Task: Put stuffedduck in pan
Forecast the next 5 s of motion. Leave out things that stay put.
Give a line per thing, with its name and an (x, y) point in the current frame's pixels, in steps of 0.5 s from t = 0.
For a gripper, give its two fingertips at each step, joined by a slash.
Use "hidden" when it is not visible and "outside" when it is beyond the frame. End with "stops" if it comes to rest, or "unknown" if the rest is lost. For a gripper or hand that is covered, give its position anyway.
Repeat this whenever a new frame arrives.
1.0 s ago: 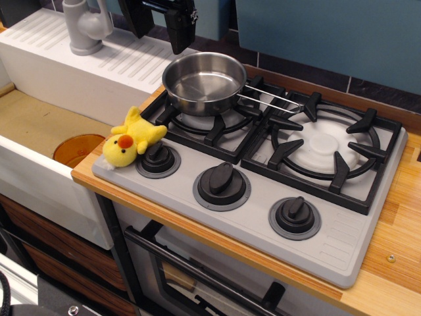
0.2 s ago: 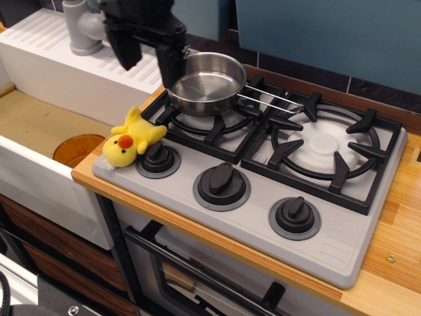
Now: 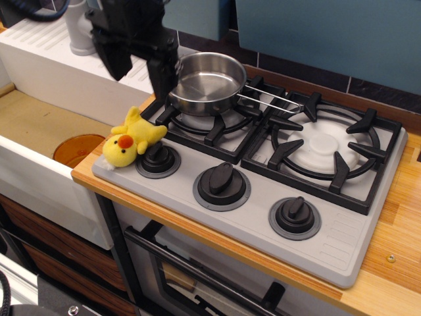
yellow stuffed duck: (132, 138) (131, 137) (129, 135) (123, 135) (125, 134) (128, 106) (159, 52) (187, 55) (197, 81) stops
black robot gripper: (118, 80)/(162, 102) (116, 112)/(156, 135) (107, 130)/(145, 152) (99, 137)/(135, 160) (114, 145)/(130, 157) (114, 116)/(131, 127) (145, 64)/(162, 74) (169, 48)/(193, 63) (171, 41)/(209, 64) (169, 39)/(208, 62) (181, 38)/(221, 61)

